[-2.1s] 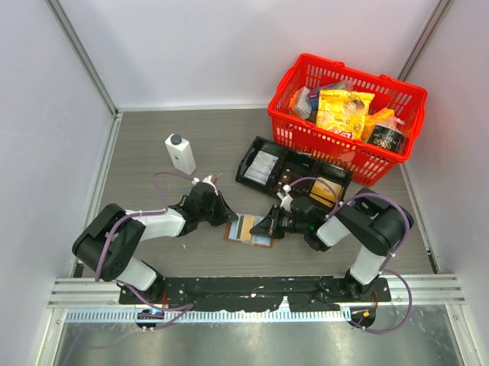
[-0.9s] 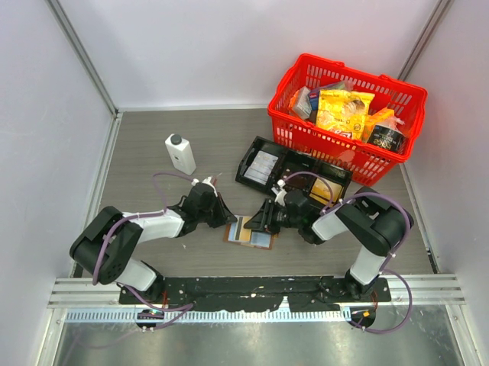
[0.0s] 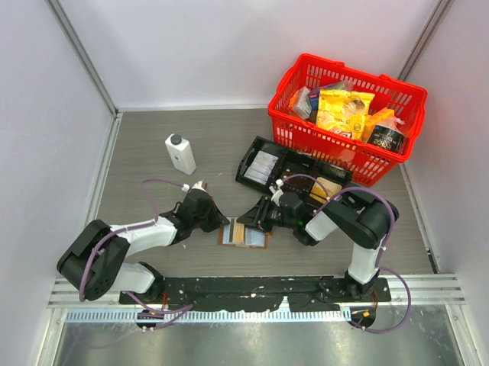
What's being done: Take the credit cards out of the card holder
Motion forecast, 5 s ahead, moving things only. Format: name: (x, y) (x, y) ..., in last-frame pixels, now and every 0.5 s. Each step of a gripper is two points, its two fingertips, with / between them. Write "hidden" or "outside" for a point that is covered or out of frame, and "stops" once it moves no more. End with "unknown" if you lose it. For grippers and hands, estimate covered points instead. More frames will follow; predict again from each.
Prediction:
robot's right gripper: (237, 221)/(241, 224) (232, 223)/(234, 225) (236, 229)/(237, 230) (241, 230)/(241, 231) (239, 230)/(241, 232) (240, 231)/(240, 231) (245, 233)/(245, 233) (243, 235)/(243, 235) (244, 236)/(244, 236) (252, 231)/(253, 231) (251, 231)/(255, 233)

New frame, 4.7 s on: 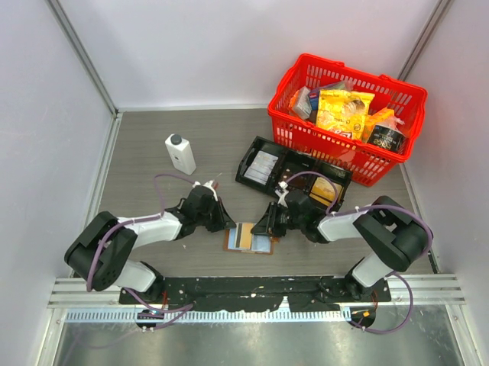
robot's left gripper: (234, 225)/(234, 225) (233, 226)/(233, 226) (233, 227)/(233, 227) (233, 227)/(233, 227) (233, 227)/(233, 227) (233, 228)/(235, 227) (235, 233)/(236, 233) (238, 234)/(238, 234) stops
robot's right gripper: (252, 231)/(254, 232) (249, 235)/(252, 236) (249, 240)/(252, 241) (248, 244)/(250, 245) (250, 245)/(250, 246) (253, 245)/(253, 245) (251, 244)/(251, 244) (252, 244)/(252, 244) (256, 239)/(256, 239) (251, 229)/(255, 231) (253, 229)/(254, 229)

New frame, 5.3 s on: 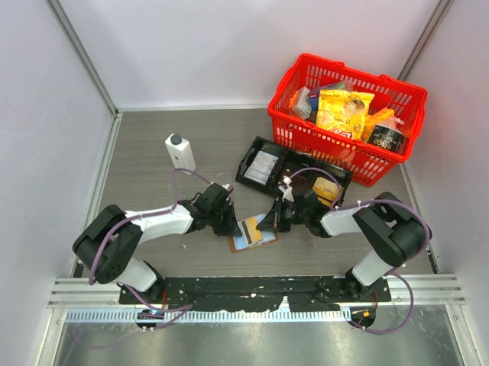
brown card holder: (253, 232) (253, 232) (252, 232) (248, 232) (245, 232) stops
gold credit card: (251, 230) (252, 230) (252, 230) hidden hidden (253, 203) (248, 204) hidden (238, 198) (240, 197) (242, 195)
robot's left gripper: (240, 234)/(240, 234) (240, 234)/(240, 234) (240, 234)/(240, 234) (239, 233)/(240, 233) (228, 213)/(247, 206) (232, 193)/(249, 179) (237, 201)/(245, 193) (241, 197)/(241, 197) (235, 193)/(235, 193) (234, 186)/(234, 186) (238, 186)/(238, 186)
robot's right gripper: (258, 227)/(258, 227) (257, 227)/(260, 228) (256, 228)/(256, 228) (277, 216)/(277, 216) (295, 198)/(295, 198) (264, 206)/(264, 206) (245, 206)/(245, 206) (240, 210)/(244, 203) (259, 187)/(276, 178) (255, 198)/(263, 199) (251, 194)/(254, 194)

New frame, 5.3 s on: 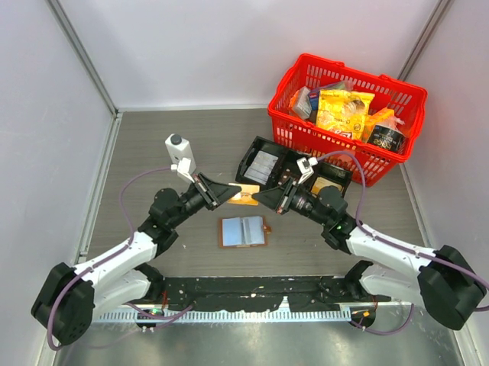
gold credit card: (244, 194) (288, 188) (330, 185) stops
robot's left gripper: (239, 188)/(240, 187) (208, 170)/(226, 167) (179, 171)/(206, 172) (174, 172)/(202, 173) (175, 173)/(202, 175) (178, 175)/(205, 176) (199, 188)/(219, 186) (213, 218)/(223, 217) (222, 227)/(230, 227) (220, 237)/(225, 236) (221, 237)/(225, 236)
robot's right gripper: (253, 195)/(253, 195) (294, 187)/(294, 187) (338, 186)/(338, 186) (330, 180)/(330, 180) (325, 185)/(328, 187) (341, 178)/(354, 186) (290, 190)/(305, 190) (247, 219)/(259, 216) (249, 225)/(261, 223) stops

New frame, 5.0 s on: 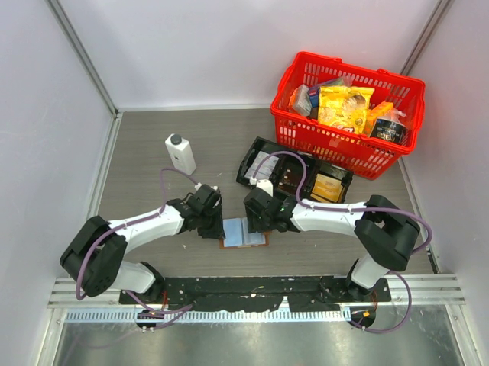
robot's right gripper: (249, 227)/(261, 225) (247, 222)/(262, 220) (247, 221)/(263, 219) (247, 223)/(262, 221) (247, 224)/(262, 222) (246, 225)/(261, 223) (231, 229)/(240, 228) (246, 220)/(262, 218) (251, 223)/(268, 221) (250, 224)/(264, 222) (234, 222)/(248, 219)

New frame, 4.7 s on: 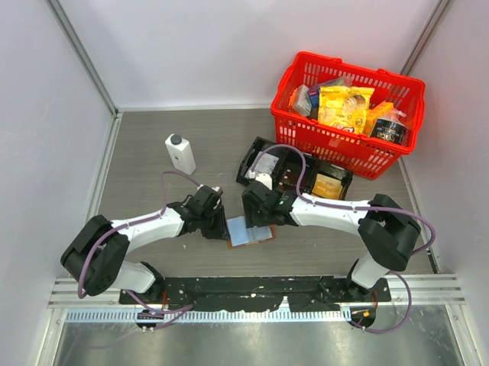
robot's left gripper: (227, 237)/(230, 237) (227, 237)/(230, 237) (220, 232)/(224, 232) (230, 231)/(233, 230) (234, 231)/(235, 231) (235, 231)/(235, 231) (235, 231)/(235, 231) (234, 230)/(234, 230) (234, 230)/(234, 230) (234, 230)/(234, 230) (228, 231)/(228, 231)
robot's right gripper: (247, 223)/(261, 220) (226, 225)/(239, 222) (242, 224)/(255, 222) (246, 224)/(255, 224) (248, 228)/(252, 229) (253, 229)/(253, 229) (261, 225)/(261, 225) (253, 222)/(257, 223) (249, 224)/(252, 225) (253, 226)/(253, 226) (258, 227)/(258, 227)

